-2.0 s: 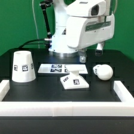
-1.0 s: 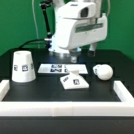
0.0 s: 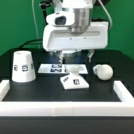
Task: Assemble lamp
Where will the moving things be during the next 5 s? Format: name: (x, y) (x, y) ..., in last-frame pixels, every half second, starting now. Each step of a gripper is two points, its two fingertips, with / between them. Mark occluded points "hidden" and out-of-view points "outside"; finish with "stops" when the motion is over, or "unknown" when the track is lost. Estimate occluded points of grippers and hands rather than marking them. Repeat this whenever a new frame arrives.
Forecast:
white lamp base: (75, 78) (75, 78) (75, 78) (75, 78) (75, 78) (75, 78) (87, 83) (98, 91) (105, 94) (107, 96) (108, 96)
gripper: (64, 64)/(85, 62) (62, 66)/(82, 64) (65, 68)/(84, 66) (66, 70)/(85, 68) (67, 70)/(83, 68) (68, 70)/(83, 68) (79, 74)/(94, 72) (89, 80)/(106, 79) (97, 84)/(116, 83) (99, 87)/(118, 85) (99, 84)/(122, 83)

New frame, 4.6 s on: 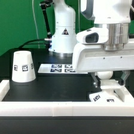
gripper: (100, 87)/(119, 85) (99, 81)/(122, 79) (91, 63)/(112, 62) (96, 60)/(115, 59) (98, 62)/(115, 60) (97, 65)/(113, 62) (102, 66)/(117, 63) (102, 64)/(118, 61) (100, 65)/(116, 61) (99, 66)/(115, 63) (98, 68)/(114, 64)

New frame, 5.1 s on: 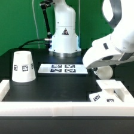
white lamp bulb: (103, 72) (103, 72) (103, 72) (100, 66) (95, 57) (93, 56) (88, 51) (85, 50) (86, 51) (93, 47) (102, 50)
gripper: (97, 69)/(113, 66) (96, 76)/(112, 73) (97, 77)/(110, 75) (95, 73)/(109, 70) (86, 56)/(101, 53) (86, 61)/(101, 57) (80, 48)/(97, 45) (77, 53)/(95, 50) (74, 45)/(93, 46) (83, 44)/(102, 44) (102, 47)/(122, 46)

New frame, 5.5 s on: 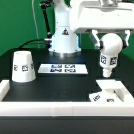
white lamp bulb: (110, 53) (108, 55) (110, 59) (112, 61) (114, 62) (115, 62) (113, 64) (113, 65) (112, 66) stops
gripper: (102, 48)/(121, 48) (99, 51)/(119, 51) (101, 54)/(121, 54) (104, 57)/(124, 56) (106, 57)/(125, 57) (107, 58)/(126, 57) (106, 59)/(125, 59) (105, 60)/(124, 60) (104, 62)/(123, 62) (102, 61)/(125, 61) (103, 59)/(125, 58)

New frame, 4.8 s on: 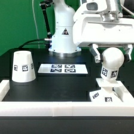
white lamp base: (107, 95) (107, 95) (107, 95) (106, 94) (106, 94) (106, 94) (107, 94) (108, 92) (108, 93) stops
white lamp bulb: (111, 67) (111, 67) (107, 66) (108, 65) (110, 66) (110, 66) (110, 66) (113, 65) (112, 65) (113, 66) (113, 67)
gripper: (102, 62)/(125, 61) (103, 55)/(125, 54) (98, 58)/(121, 57) (101, 62)/(123, 58) (100, 63)/(122, 58) (101, 63)/(122, 59) (102, 63)/(121, 59) (103, 60)/(125, 59) (103, 60)/(123, 61) (108, 59)/(121, 62) (110, 59)/(120, 63)

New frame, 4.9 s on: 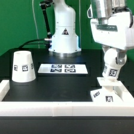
white lamp bulb: (114, 67) (109, 67) (109, 67) (109, 67) (109, 67) (110, 67) (110, 66) (110, 66) (111, 66) stops
gripper: (110, 59)/(119, 63) (106, 59)/(123, 62) (100, 61)/(124, 61) (97, 64)/(124, 62) (100, 65)/(122, 62) (103, 65)/(120, 61) (105, 65)/(117, 61) (102, 65)/(118, 62) (101, 63)/(122, 63) (101, 63)/(122, 64) (105, 62)/(122, 64)

